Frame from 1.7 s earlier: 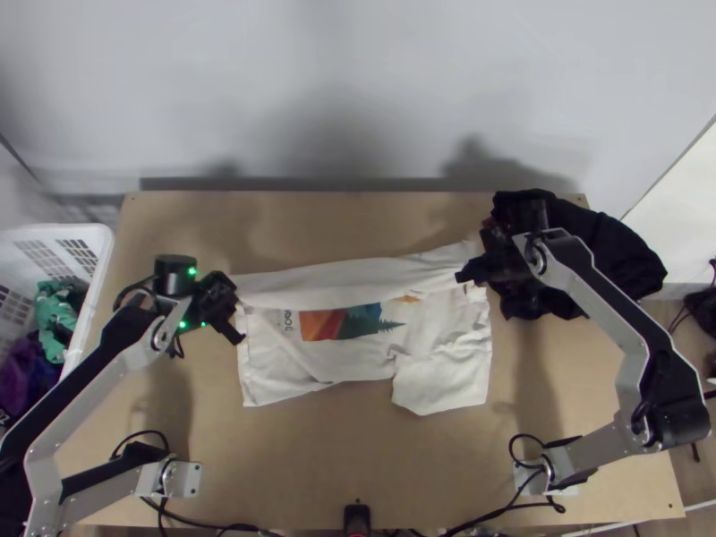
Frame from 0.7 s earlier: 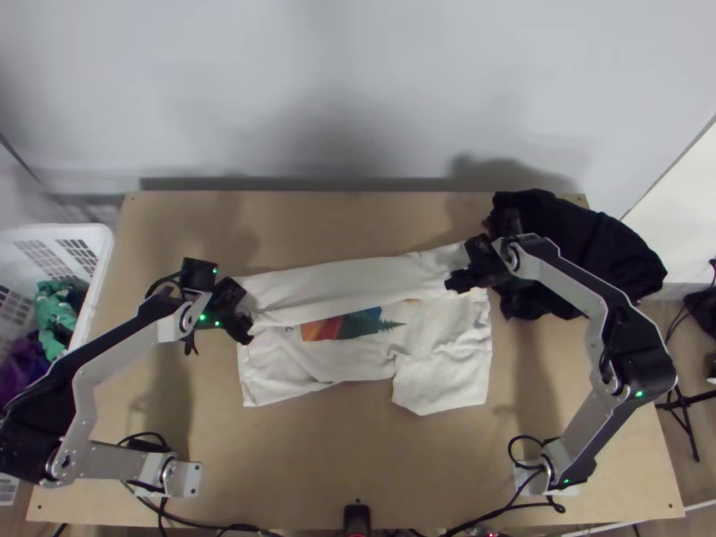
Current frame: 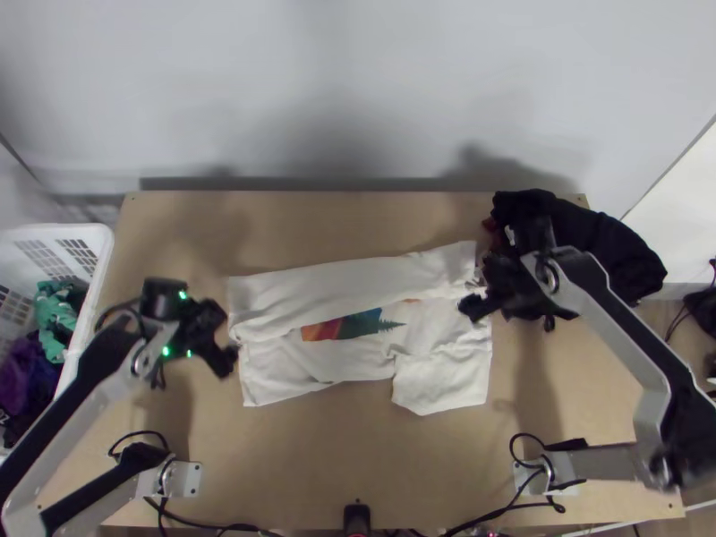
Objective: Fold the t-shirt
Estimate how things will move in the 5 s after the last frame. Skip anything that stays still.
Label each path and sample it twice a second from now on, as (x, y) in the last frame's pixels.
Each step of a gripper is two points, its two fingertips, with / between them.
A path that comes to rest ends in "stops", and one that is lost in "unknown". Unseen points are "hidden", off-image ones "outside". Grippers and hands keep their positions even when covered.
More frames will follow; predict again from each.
white printed t-shirt: (373, 327) (373, 327) (373, 327) (373, 327) (373, 327) (373, 328) (373, 330) (373, 331) (368, 334) (360, 322) (358, 317)
robot's left gripper: (217, 319)/(242, 349) (246, 381)/(253, 422) (250, 386)/(255, 422) (251, 382)/(258, 415) (251, 389)/(256, 416) (254, 396)/(256, 407) (252, 401)/(252, 401) (245, 397)/(245, 397) (238, 396)/(238, 396) (226, 368)/(226, 368) (232, 344)/(232, 344)
robot's right gripper: (456, 310)/(486, 292) (456, 375)/(481, 351) (463, 385)/(487, 363) (460, 368)/(483, 349) (465, 369)/(483, 354) (469, 360)/(474, 356) (471, 358)/(471, 358) (479, 365)/(479, 365) (475, 354)/(476, 354) (467, 310)/(467, 310) (457, 300)/(457, 300)

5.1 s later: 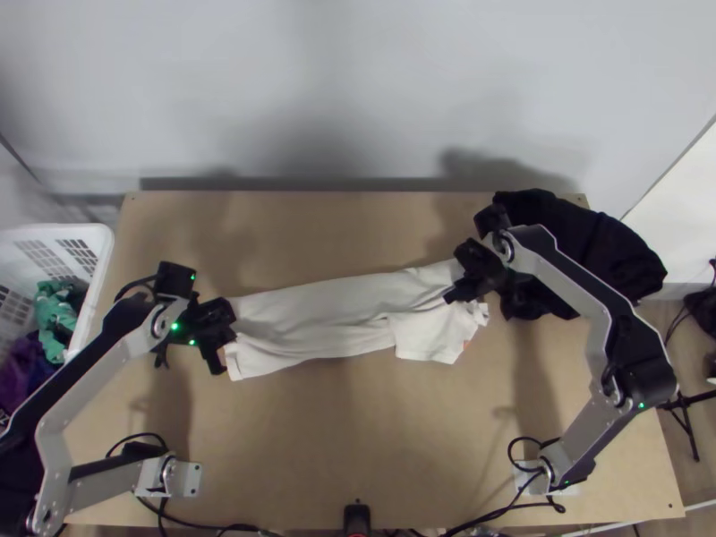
robot's left gripper: (234, 339)/(234, 339) (233, 337)/(233, 337) (220, 317)/(234, 344) (198, 295)/(220, 325) (217, 298)/(237, 337) (242, 339)/(248, 381) (249, 352)/(248, 391) (251, 342)/(250, 379) (247, 346)/(247, 382) (245, 346)/(247, 381) (245, 329)/(250, 360)
robot's right gripper: (456, 298)/(456, 298) (456, 294)/(458, 293) (448, 299)/(476, 287) (452, 288)/(484, 274) (430, 297)/(434, 294) (386, 309)/(386, 309) (377, 309)/(377, 309) (382, 310)/(382, 310) (383, 315)/(383, 315) stops

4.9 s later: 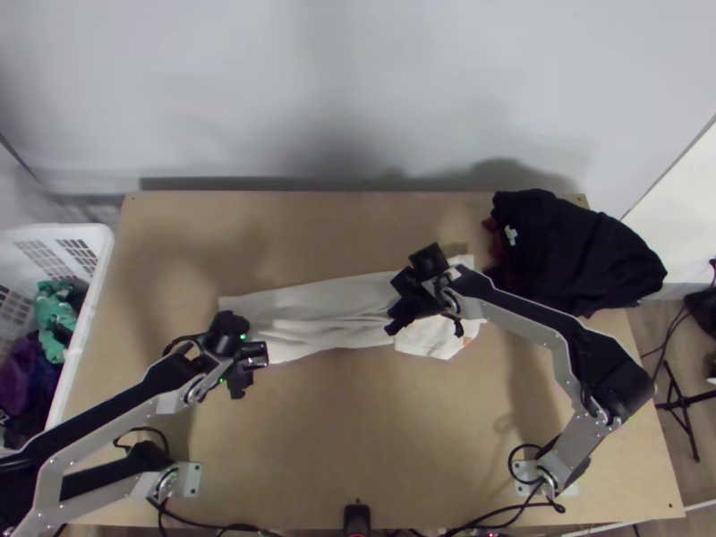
white printed t-shirt: (358, 313) (358, 313) (349, 316) (348, 318) (364, 316) (387, 313) (402, 314) stops
robot's left gripper: (245, 332)/(249, 365) (250, 342)/(251, 347) (241, 350)/(241, 350) (227, 345)/(227, 345) (290, 316)/(290, 317) (373, 303)/(373, 303) (441, 307)/(441, 307) (458, 304)/(433, 327) (440, 281)/(413, 312) (372, 311)/(372, 320) (345, 311)/(345, 312)
robot's right gripper: (388, 314)/(388, 314) (388, 313)/(388, 313) (387, 301)/(387, 301) (396, 297)/(396, 297) (428, 289)/(428, 289) (465, 285)/(465, 285) (507, 294)/(507, 294) (522, 298)/(522, 298) (518, 300)/(518, 300) (488, 302)/(488, 302) (423, 301)/(423, 301)

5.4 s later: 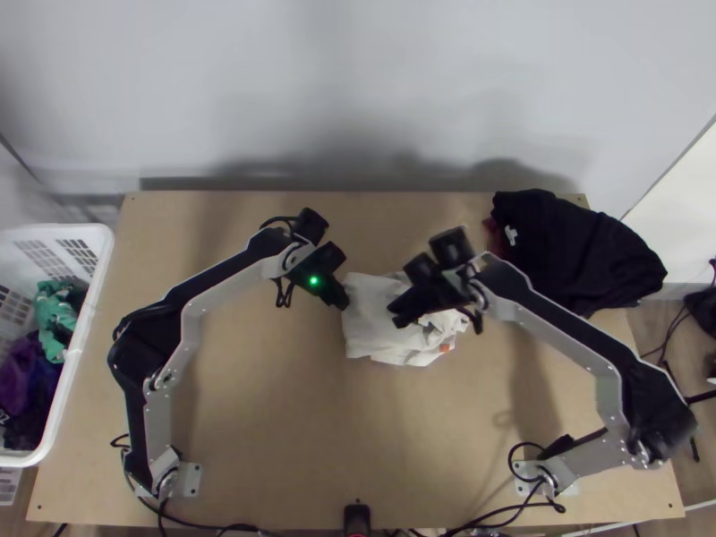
robot's left gripper: (345, 305)/(346, 306) (356, 313)/(357, 313) (355, 317)/(355, 317) (358, 315)/(358, 315) (352, 301)/(353, 302) (359, 288)/(361, 289) (321, 270)/(334, 283) (283, 256)/(304, 273) (260, 248)/(287, 267) (250, 246)/(278, 266) (242, 246)/(270, 265)
robot's right gripper: (385, 309)/(385, 309) (375, 311)/(375, 311) (402, 300)/(402, 300) (463, 276)/(463, 276) (475, 278)/(475, 278) (429, 298)/(429, 298) (401, 343)/(401, 343) (399, 386)/(409, 346) (399, 385)/(405, 345) (395, 371)/(399, 332) (396, 342)/(397, 307)

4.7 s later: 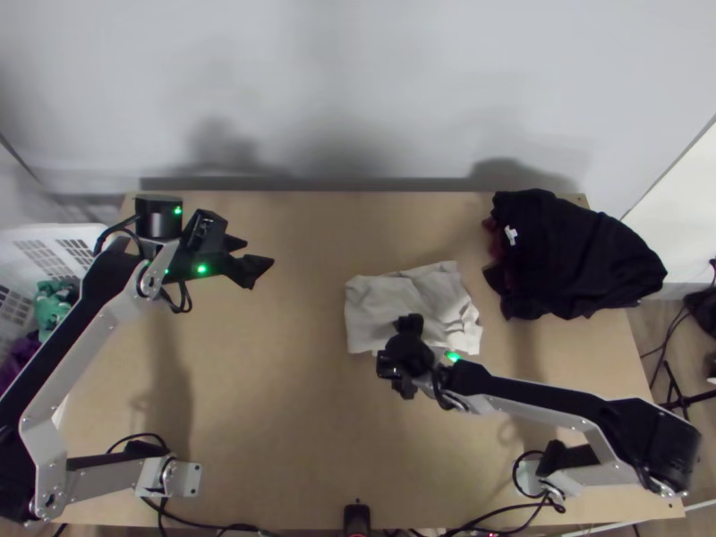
white printed t-shirt: (412, 313) (411, 309) (411, 308) (411, 308) (410, 306) (409, 304) (411, 292) (437, 229) (481, 171) (530, 164) (562, 190)
robot's left gripper: (246, 246)/(274, 265) (240, 248)/(269, 267) (240, 252)/(268, 271) (240, 254)/(267, 273) (236, 255)/(264, 274) (228, 254)/(257, 272) (227, 253)/(255, 272) (228, 254)/(257, 272) (224, 259)/(253, 275) (218, 260)/(248, 275) (227, 260)/(255, 275)
robot's right gripper: (396, 361)/(398, 323) (397, 336)/(397, 301) (397, 339)/(400, 303) (397, 345)/(399, 310) (398, 336)/(398, 304) (395, 321)/(396, 317) (393, 289)/(395, 286) (429, 199)/(433, 195) (496, 130)/(500, 129) (547, 139)/(550, 141) (585, 169)/(588, 171)

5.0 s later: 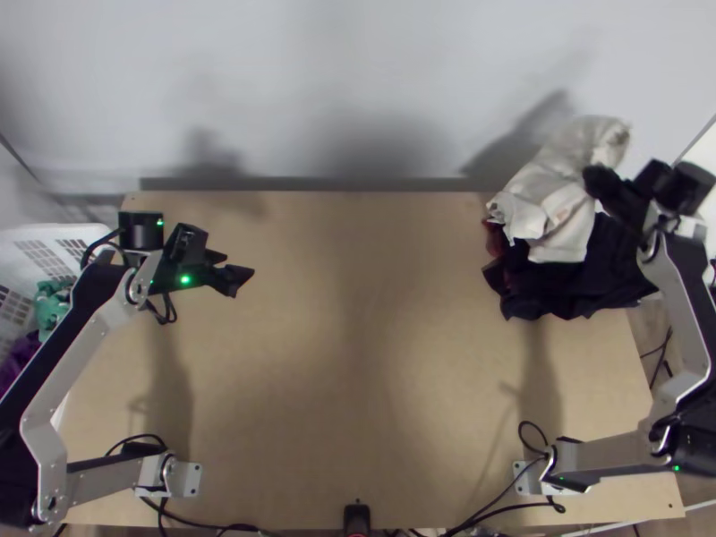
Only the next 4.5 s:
white printed t-shirt: (562, 190) (590, 234) (588, 238) (588, 238) (588, 238) (581, 241) (573, 244) stops
robot's left gripper: (227, 260)/(255, 275) (244, 257)/(271, 274) (245, 257)/(273, 274) (243, 257)/(272, 275) (240, 260)/(269, 278) (223, 271)/(254, 289) (210, 281)/(243, 298) (204, 285)/(237, 301) (200, 288)/(234, 305) (196, 289)/(230, 307)
robot's right gripper: (585, 169)/(588, 171) (622, 229)/(624, 231) (600, 238)/(621, 259) (635, 231)/(649, 255) (669, 213)/(676, 217) (594, 188)/(594, 188) (540, 215)/(540, 215) (531, 225)/(558, 222) (537, 217)/(573, 216) (542, 214)/(575, 213)

